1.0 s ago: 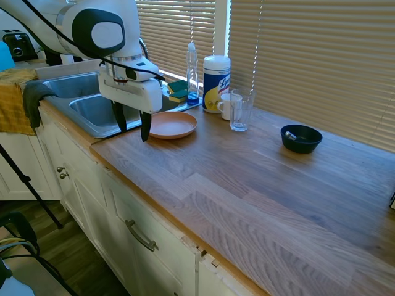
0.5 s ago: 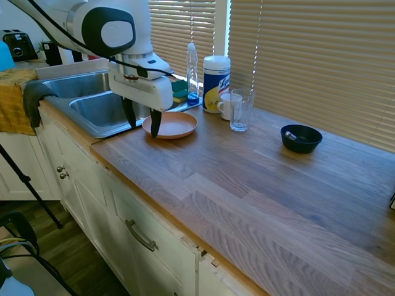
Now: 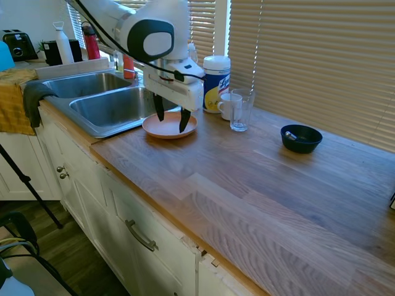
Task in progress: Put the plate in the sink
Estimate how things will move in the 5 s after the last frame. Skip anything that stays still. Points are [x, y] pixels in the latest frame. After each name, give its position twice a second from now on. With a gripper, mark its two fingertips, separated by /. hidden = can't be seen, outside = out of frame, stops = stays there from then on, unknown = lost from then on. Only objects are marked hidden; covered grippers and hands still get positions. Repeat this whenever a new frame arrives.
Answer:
orange plate: [170, 125] [170, 125] [170, 125] [170, 125] [167, 124] [165, 123] [163, 125] [152, 107] [137, 95] [119, 91] [113, 101]
gripper: [181, 130]/[163, 119] [195, 132]/[178, 120] [194, 133]/[177, 121] [192, 135]/[176, 123] [188, 136]/[178, 128] [186, 134]/[182, 131] [184, 133]/[184, 133] [180, 120]/[180, 120] [157, 93]/[157, 93] [141, 91]/[141, 91] [128, 100]/[128, 100]

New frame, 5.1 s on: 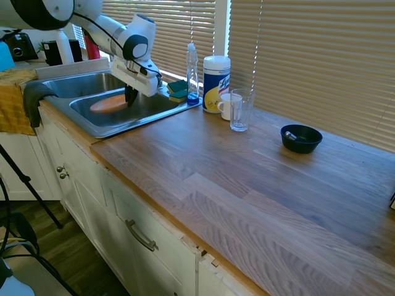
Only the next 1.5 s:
orange plate: [112, 104] [115, 118] hidden hidden
gripper: [129, 103]/[129, 103] [130, 121]/[130, 121] [130, 121]/[130, 121] [134, 117]/[129, 114]

